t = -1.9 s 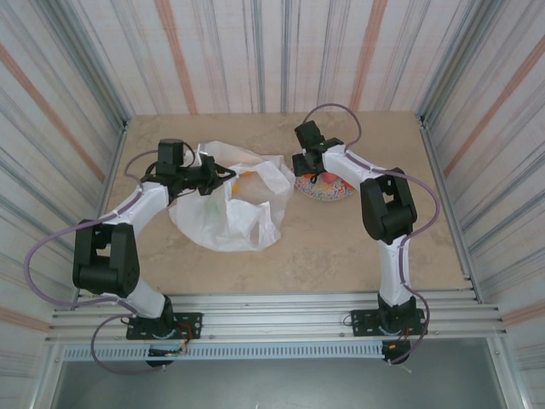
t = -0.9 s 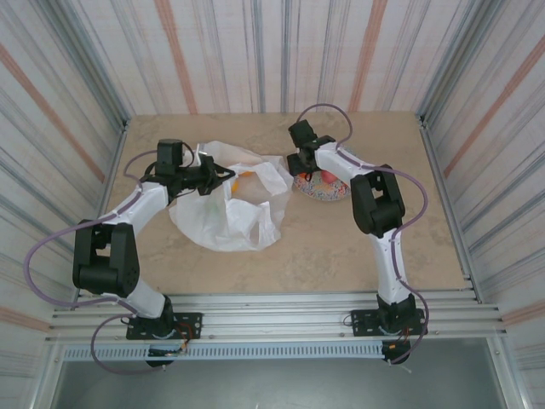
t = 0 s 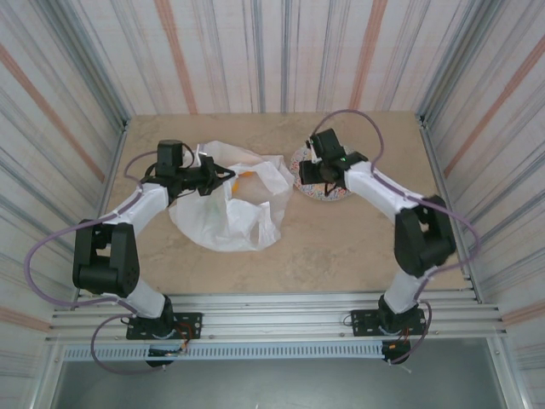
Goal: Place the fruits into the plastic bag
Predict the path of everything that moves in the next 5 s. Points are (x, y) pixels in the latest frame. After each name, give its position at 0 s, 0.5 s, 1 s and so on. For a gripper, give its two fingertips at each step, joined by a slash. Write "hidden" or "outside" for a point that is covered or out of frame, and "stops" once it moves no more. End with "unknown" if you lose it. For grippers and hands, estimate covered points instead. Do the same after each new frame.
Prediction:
small red-orange fruit: hidden (278, 209) (250, 191) (245, 185) hidden hidden hidden hidden hidden hidden hidden
robot's right gripper: (301, 175)/(318, 172) (269, 210)/(284, 206) (242, 191)/(255, 189) (236, 185)/(250, 186) (223, 197)/(237, 199) (226, 199)/(244, 202) (235, 191)/(255, 194) (257, 181)/(278, 186) (315, 170)/(344, 171) (346, 180)/(374, 181) (342, 180)/(364, 178)

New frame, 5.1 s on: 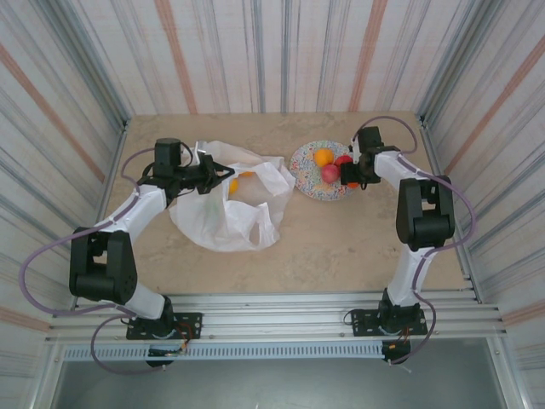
dark orange tangerine: (352, 179) (351, 179) (335, 185) (305, 195) (272, 204) (251, 198) (241, 192) (238, 196) stops
robot's right gripper: (342, 179)/(363, 178) (343, 181)/(359, 179) (342, 186)/(357, 184) (292, 201)/(304, 197) (269, 208)/(280, 203) (244, 196)/(254, 193) (231, 190)/(242, 188) (223, 199)/(236, 198) (224, 198)/(243, 197) (237, 191)/(258, 190) (257, 184)/(281, 177)

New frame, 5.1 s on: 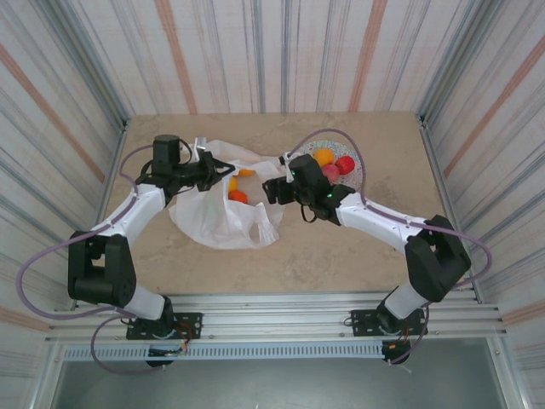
white plastic bag: (230, 196) (230, 196) (230, 195) (233, 194) (236, 191) (236, 183) (241, 189) (243, 193) stops
small red-orange fruit: hidden hidden hidden hidden (233, 233) hidden (245, 225) (244, 231) stops
dark orange tangerine: (238, 199) (238, 199) (238, 199) (240, 200) (244, 204) hidden (250, 202) stops
yellow lemon: (230, 183) (230, 183) (230, 183) (234, 183) (241, 183) (237, 181) (236, 184) (237, 186) stops
orange mango: (245, 171) (245, 171) (245, 171) (251, 172) (259, 171) (251, 166) (253, 167) stops
robot's left gripper: (234, 168)/(234, 168) (234, 169)/(234, 169) (234, 169)/(234, 169) (233, 169)/(233, 169) (223, 161)/(223, 161) (209, 149)/(209, 149) (222, 160)/(222, 160) (228, 166)/(228, 166) (224, 167)/(224, 167) stops
robot's right gripper: (265, 186)/(290, 180) (277, 197)/(302, 191) (281, 188)/(285, 187) (287, 176)/(287, 176) (281, 159)/(281, 159) (280, 151)/(280, 151) (285, 166)/(293, 165) (312, 184)/(331, 182) (325, 176)/(350, 178) (319, 173)/(343, 174) (318, 175)/(340, 175)

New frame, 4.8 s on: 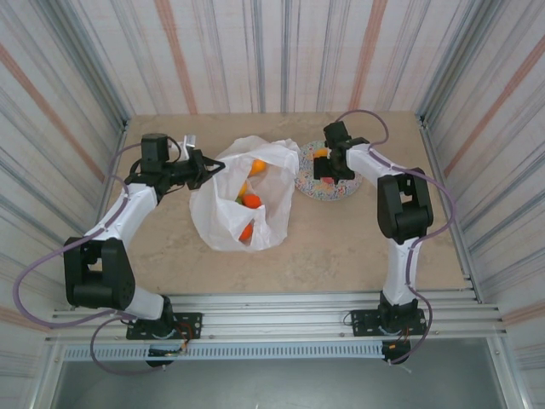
pink apple: (330, 173) (328, 174) (329, 176) (321, 193) (275, 185) (255, 181) (255, 182) (255, 184) (255, 185) (256, 185) (259, 186)
robot's right gripper: (318, 175)/(340, 175) (319, 177)/(339, 175) (322, 179)/(337, 178) (313, 199)/(328, 196) (256, 191)/(269, 185) (250, 194)/(263, 188) (247, 189)/(263, 183) (247, 190)/(268, 182) (252, 191)/(272, 184) (257, 204)/(272, 197) (304, 183)/(321, 179)

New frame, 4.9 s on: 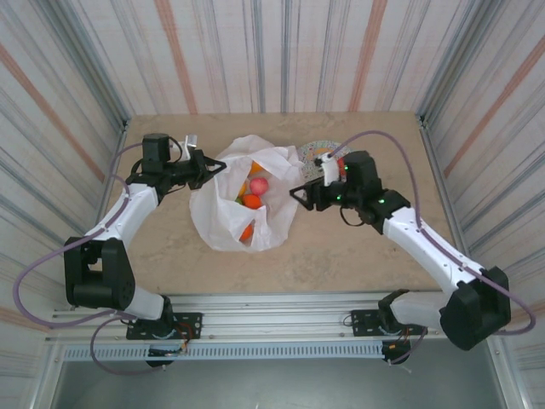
red pomegranate: (344, 164) (344, 164) (344, 164) (344, 165) (345, 166) (350, 173) (324, 181) (290, 189) (261, 194) (248, 187) (248, 182)
robot's right gripper: (291, 194)/(305, 187) (340, 162)/(363, 166) (339, 156)/(360, 165) (337, 161)/(356, 171) (338, 163)/(352, 171) (345, 169)/(359, 177) (317, 196)/(331, 197) (276, 208)/(291, 205) (251, 198)/(266, 195) (237, 191)/(254, 187) (239, 187)/(262, 183)

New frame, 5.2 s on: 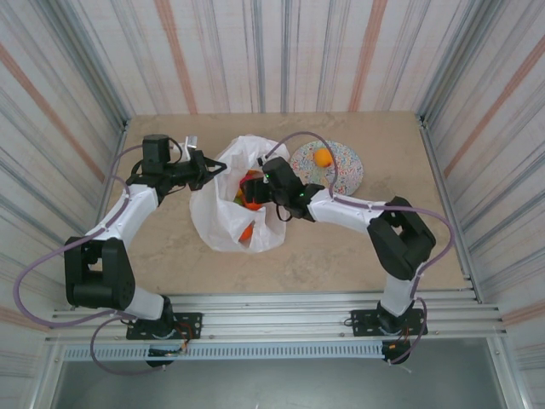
yellow-orange round fruit: (323, 157) (323, 157) (323, 157) (323, 157) (323, 157) (323, 157) (323, 158) (330, 166) (318, 193) (283, 211) (255, 202)
robot's right gripper: (243, 187)/(267, 183) (258, 199)/(279, 192) (301, 178)/(325, 176) (321, 158)/(346, 164) (315, 157)/(339, 162) (314, 157)/(334, 160) (315, 157)/(332, 160) (322, 162)/(339, 166) (310, 192)/(326, 192) (274, 212)/(289, 208) (245, 203)/(261, 198)

